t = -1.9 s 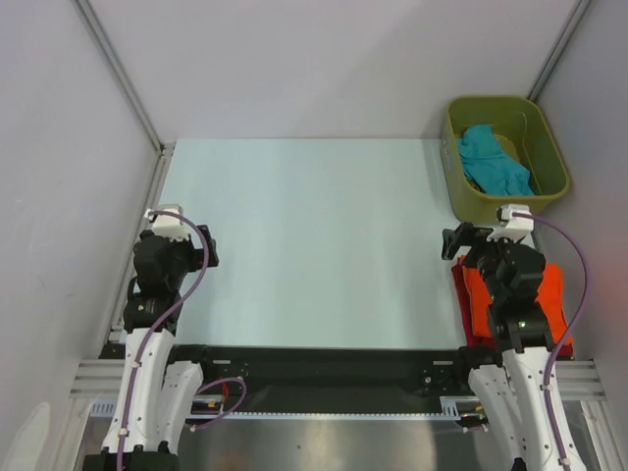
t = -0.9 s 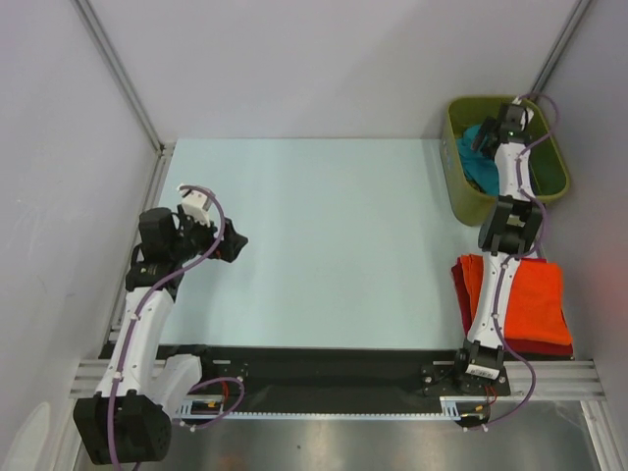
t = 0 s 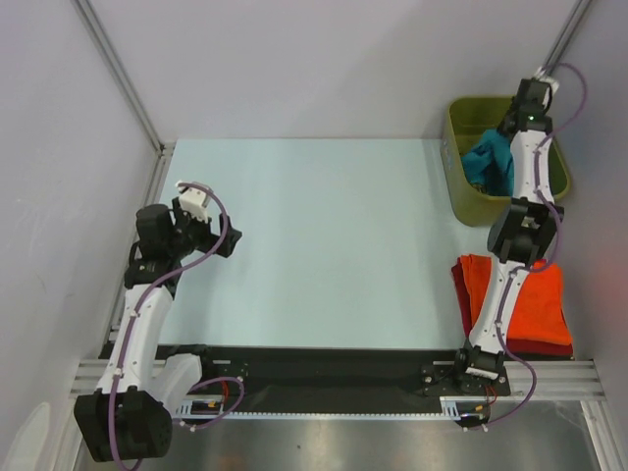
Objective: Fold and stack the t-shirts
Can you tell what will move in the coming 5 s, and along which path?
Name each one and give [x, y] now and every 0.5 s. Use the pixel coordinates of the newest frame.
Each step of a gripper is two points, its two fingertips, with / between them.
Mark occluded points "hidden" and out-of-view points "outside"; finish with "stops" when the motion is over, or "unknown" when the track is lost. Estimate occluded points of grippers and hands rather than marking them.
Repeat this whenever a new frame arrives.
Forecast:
teal t-shirt: [494, 165] [475, 84] [327, 192] [319, 236] [316, 255] [316, 255] [316, 255] [314, 255] [314, 214] [301, 239] [295, 262]
robot's left gripper: [210, 221]/[240, 232] [201, 204]/[233, 213] [189, 175]/[223, 187] [252, 243]/[268, 261] [279, 291]/[282, 306] [275, 287]/[278, 301] [276, 288]/[278, 297] [269, 259]/[269, 259] [192, 160]/[192, 160] [174, 136]/[177, 137] [234, 192]/[249, 208]
robot's right gripper: [510, 131]/[510, 131] [471, 25]/[471, 25] [364, 137]/[364, 137] [382, 216]/[398, 219] [373, 283]/[390, 283] [363, 296]/[374, 295] [371, 292]/[371, 292] [393, 245]/[393, 245] [456, 152]/[456, 152] [428, 167]/[428, 167] [386, 189]/[386, 189]

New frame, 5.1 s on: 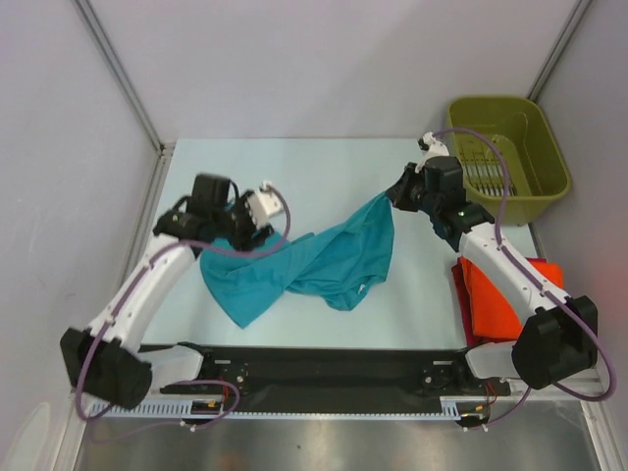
teal t-shirt: [296, 262] [297, 262] [300, 259] [333, 241] [329, 240] [324, 262] [302, 238] [301, 237] [302, 252] stops
robot's left gripper: [253, 224]/[263, 243] [242, 307]/[247, 334] [236, 298]/[236, 298] [184, 185]/[184, 185] [138, 175]/[138, 175] [212, 167]/[212, 167] [215, 170]/[215, 170] [208, 186]/[208, 186] [204, 206]/[204, 206] [200, 201]/[207, 217] [190, 176]/[206, 189]
robot's right gripper: [388, 192]/[388, 192] [393, 205]/[393, 205] [407, 195]/[407, 195] [487, 137]/[487, 137] [572, 150]/[572, 150] [399, 118]/[399, 118] [370, 128]/[370, 128] [383, 173]/[383, 173] [386, 222]/[386, 222] [380, 237]/[391, 239] [384, 190]/[397, 194]

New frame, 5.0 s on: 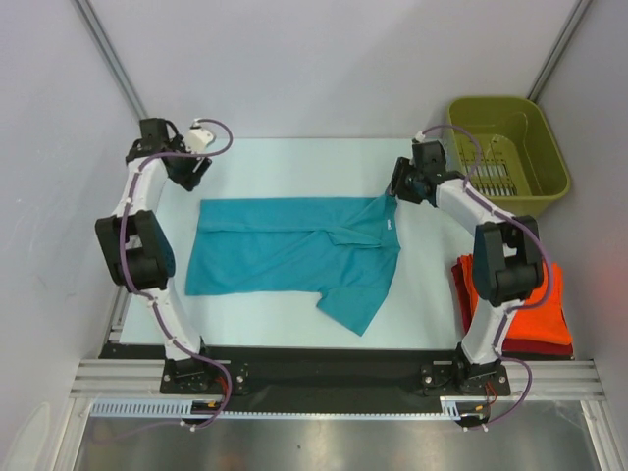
teal t-shirt: [302, 253] [302, 252] [302, 250] [302, 248] [302, 247] [302, 247] [302, 247] [302, 242] [302, 229] [301, 223] [300, 221]
robot's left gripper: [184, 170]/[200, 183] [200, 197]/[215, 206] [208, 199]/[208, 199] [200, 184]/[215, 191] [206, 264]/[215, 283] [195, 275]/[204, 297] [196, 266]/[204, 289] [203, 277]/[203, 277] [208, 237]/[208, 237] [211, 222]/[211, 222] [192, 190]/[204, 203]
robot's right gripper: [386, 193]/[398, 197] [386, 201]/[387, 201] [395, 194]/[395, 194] [395, 195]/[412, 200] [366, 289]/[386, 289] [352, 327]/[371, 326] [358, 326]/[358, 326] [371, 315]/[371, 315] [388, 239]/[388, 239] [377, 200]/[377, 200] [379, 189]/[396, 190]

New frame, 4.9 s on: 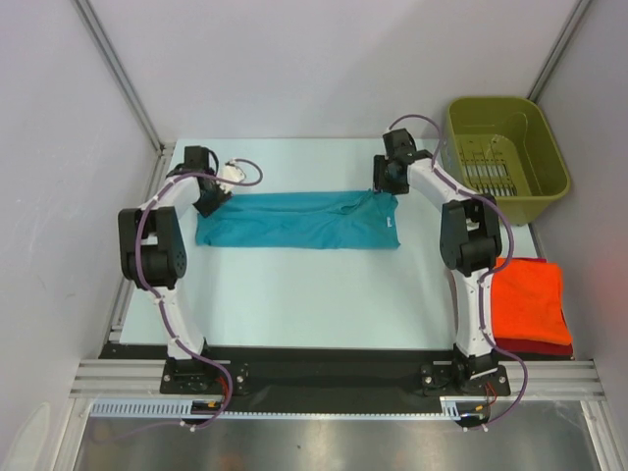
teal t-shirt: [300, 221] [300, 221] [300, 221] [301, 223] [297, 230] [301, 233] [320, 247] stops
robot's left gripper: [197, 200]/[208, 212] [175, 193]/[194, 202] [202, 234]/[208, 236] [215, 265]/[215, 265] [239, 273]/[247, 293] [231, 275]/[232, 276] [278, 314]/[278, 316] [257, 241]/[268, 259] [342, 176]/[342, 176] [338, 189]/[338, 189] [310, 197]/[310, 197]
robot's right gripper: [377, 192]/[392, 193] [400, 208]/[419, 213] [387, 240]/[396, 244] [391, 215]/[391, 215] [370, 174]/[370, 174] [370, 173]/[370, 173] [366, 162]/[367, 162] [373, 160]/[394, 168] [385, 209]/[385, 209] [379, 230]/[379, 230] [368, 235]/[368, 235]

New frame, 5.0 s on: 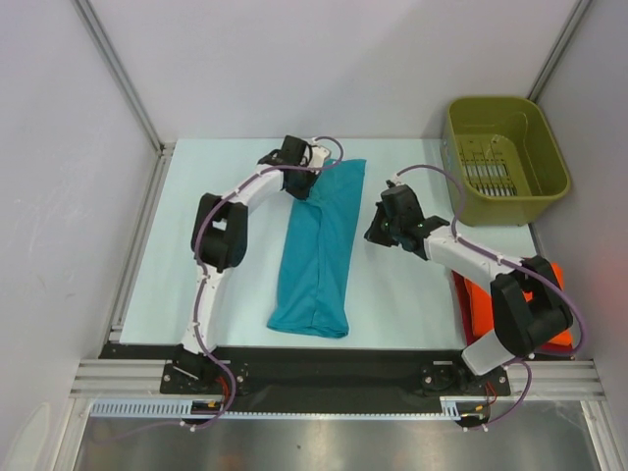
robot's left gripper: [308, 198]/[308, 198] [305, 190]/[310, 195] [269, 304]/[271, 314] [283, 322]/[281, 334] [323, 311]/[314, 326] [328, 330]/[319, 340] [329, 330]/[328, 331] [336, 327]/[327, 338] [332, 331]/[332, 331] [331, 327]/[331, 327] [314, 335]/[314, 335]
robot's right gripper: [367, 235]/[367, 235] [349, 274]/[362, 273] [341, 321]/[347, 319] [355, 327]/[355, 327] [346, 329]/[357, 327] [352, 330]/[365, 329] [354, 332]/[367, 331] [355, 330]/[368, 329] [356, 329]/[369, 328] [357, 329]/[369, 328] [351, 334]/[365, 333]

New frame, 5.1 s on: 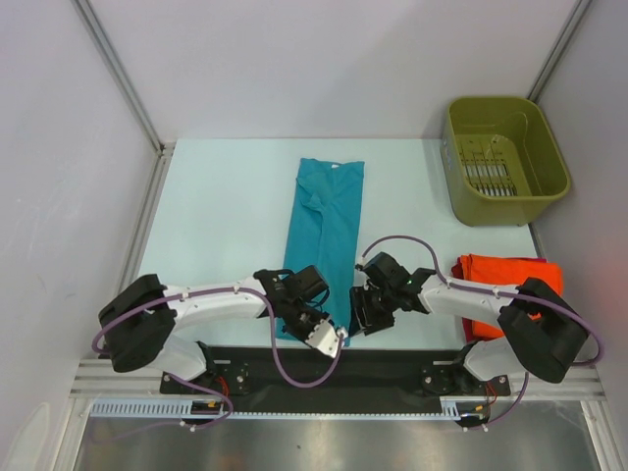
teal t-shirt: [321, 251] [320, 252] [320, 252] [323, 242] [327, 217] [329, 211] stops
robot's left gripper: [315, 331]/[310, 339] [293, 332]/[283, 345] [294, 332]/[292, 335] [290, 318]/[290, 318] [305, 231]/[305, 231] [313, 212]/[313, 212] [306, 171]/[312, 185] [311, 249]/[313, 255] [300, 251]/[303, 258] [297, 244]/[298, 258] [295, 247]/[294, 267]
robot's right gripper: [349, 334]/[363, 333] [339, 335]/[352, 335] [344, 340]/[344, 340] [348, 318]/[348, 318] [356, 235]/[356, 235] [359, 218]/[359, 218] [369, 195]/[378, 197] [344, 236]/[347, 237] [352, 257]/[354, 258] [358, 254]/[369, 256] [355, 261]/[365, 263]

